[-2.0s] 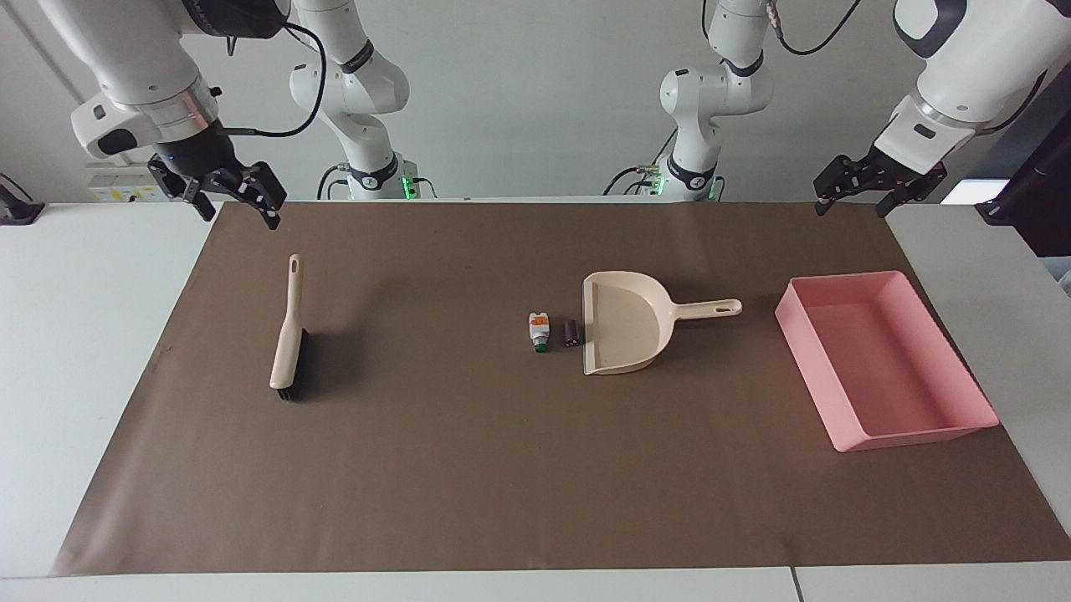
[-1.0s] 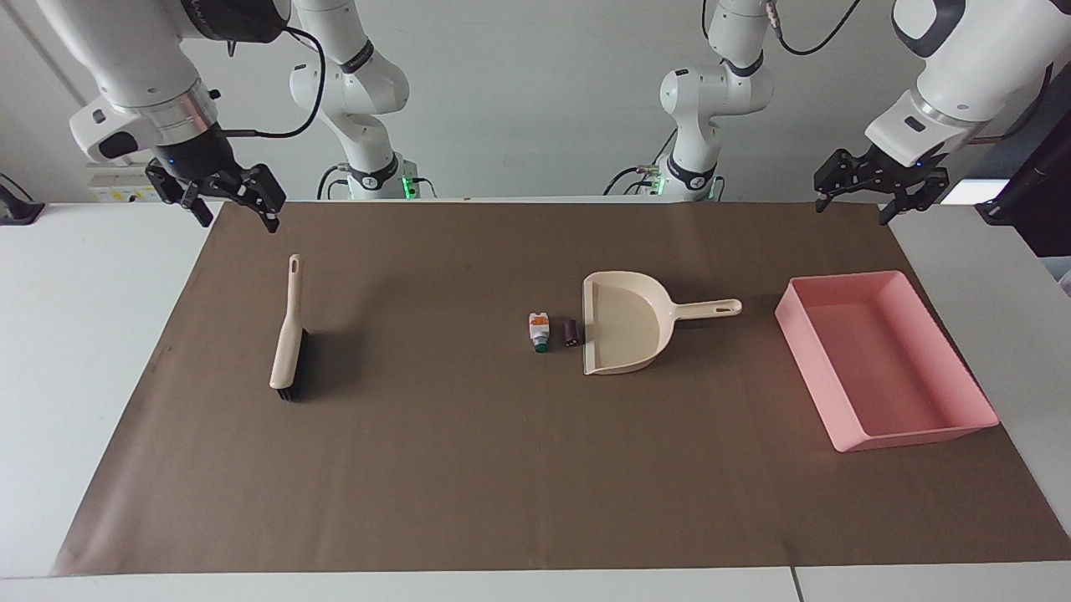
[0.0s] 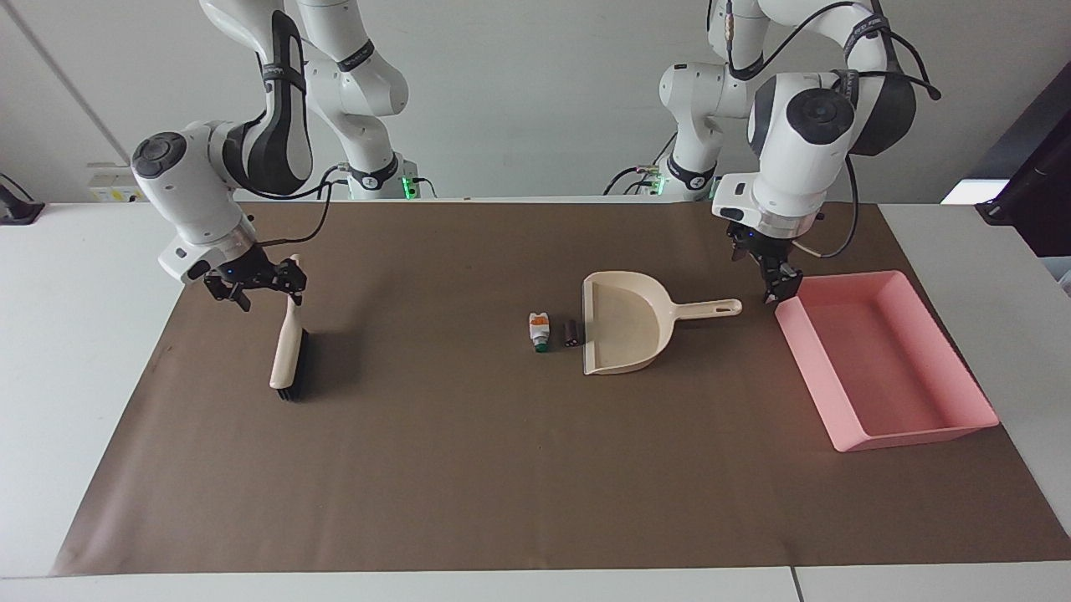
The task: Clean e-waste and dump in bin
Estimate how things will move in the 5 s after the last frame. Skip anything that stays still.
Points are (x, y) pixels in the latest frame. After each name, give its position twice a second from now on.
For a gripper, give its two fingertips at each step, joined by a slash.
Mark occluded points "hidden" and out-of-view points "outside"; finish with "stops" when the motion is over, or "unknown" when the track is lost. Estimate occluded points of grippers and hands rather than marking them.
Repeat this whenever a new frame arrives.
beige hand brush: (289, 338) (289, 338) (290, 338) (303, 335) (333, 325) (388, 313) (449, 308) (504, 308) (571, 307) (601, 299) (540, 287)
white and green push-button switch: (539, 331) (539, 331) (539, 331) (539, 331) (539, 331) (539, 331) (539, 331) (547, 331) (592, 332) (623, 336) (622, 342)
dark cylindrical capacitor: (571, 331) (571, 331) (571, 331) (571, 331) (571, 331) (571, 331) (571, 331) (572, 332) (616, 333) (654, 336) (654, 342)
robot's left gripper: (737, 262)/(765, 300) (701, 287)/(717, 321) (690, 298)/(704, 330) (689, 302)/(700, 329) (691, 307)/(697, 320) (707, 306)/(709, 320) (705, 312)/(708, 326) (699, 310)/(703, 323) (694, 311)/(698, 324) (691, 316)/(695, 329) (693, 325)/(697, 338)
robot's right gripper: (250, 307)/(298, 302) (268, 307)/(311, 299) (275, 307)/(313, 300) (296, 306)/(308, 304) (312, 291)/(325, 290) (374, 275)/(387, 274) (441, 271)/(453, 271) (493, 272)/(505, 271) (565, 276)/(577, 275) (605, 267)/(616, 264) (546, 243)/(558, 241)

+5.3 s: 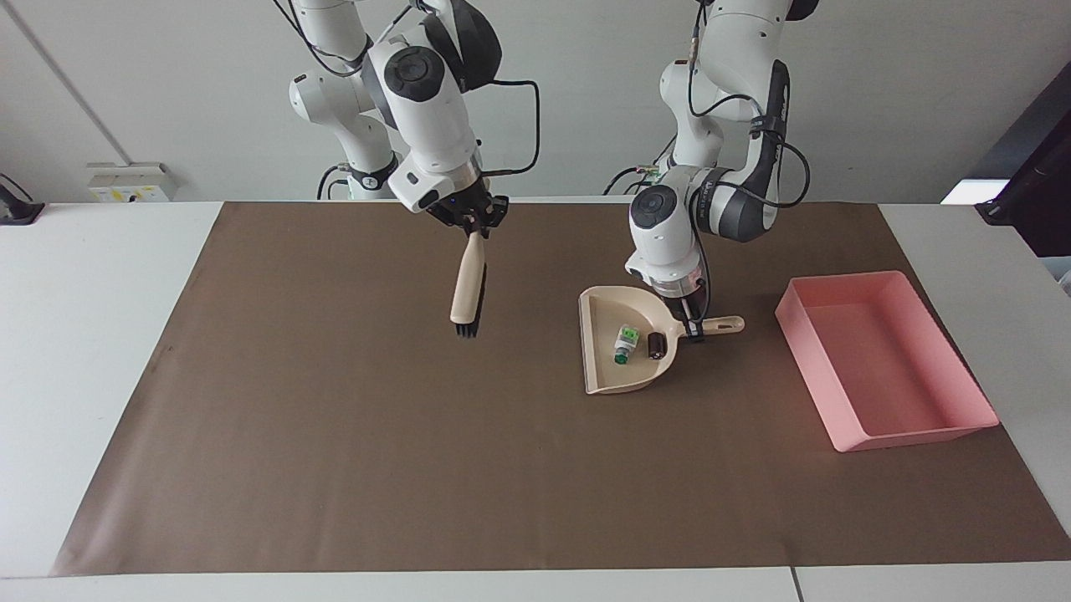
beige hand brush: (470, 278) (356, 301) (288, 324) (287, 332) stops
beige dustpan: (636, 336) (673, 327) (734, 313) (834, 318) (916, 326) (948, 333) (953, 336) (967, 322) (949, 308) (855, 295) (746, 305)
white and green push-button switch: (624, 344) (661, 334) (721, 321) (830, 325) (915, 332) (907, 350) (848, 373) hidden hidden hidden hidden
dark cylindrical capacitor: (656, 344) (693, 338) (754, 327) (858, 324) (942, 324) (935, 336) (874, 353) hidden hidden hidden hidden
robot's left gripper: (696, 327)/(699, 340) (727, 322)/(731, 336) (802, 310)/(807, 325) (921, 299)/(933, 315) (986, 288)/(1002, 302) (1029, 288)/(1047, 301) (1025, 274)/(1041, 288) (1057, 247)/outside (1043, 234)/(1059, 249) (940, 249)/(952, 265) (811, 273)/(819, 288)
robot's right gripper: (473, 235)/(486, 235) (331, 255)/(345, 256) (289, 285)/(303, 285) (287, 298)/(299, 298) (295, 302)/(307, 301) (281, 304)/(314, 301) (234, 304)/(287, 301) (204, 242)/(260, 250) (208, 215)/(264, 224) (220, 218)/(278, 227) (217, 218)/(278, 223)

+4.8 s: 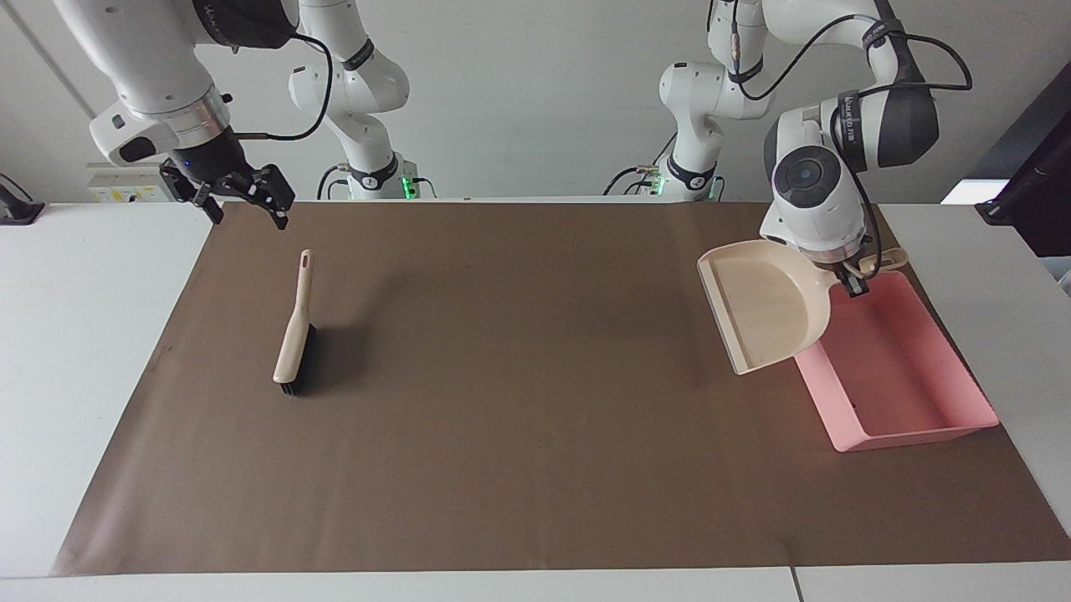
beige dustpan: (773, 301) (684, 315) (646, 314) (627, 311) stops
robot's left gripper: (850, 267)/(859, 283) (747, 290)/(753, 304) (702, 300)/(705, 313) (685, 301)/(687, 314) (720, 279)/(740, 306) (771, 269)/(818, 289) (803, 261)/(856, 269) (834, 247)/(887, 250) (831, 240)/(884, 238) (816, 222)/(871, 222) (815, 216)/(869, 216)
robot's right gripper: (220, 218)/(279, 224) (207, 220)/(267, 226) (199, 220)/(258, 227) (207, 220)/(267, 226) stops

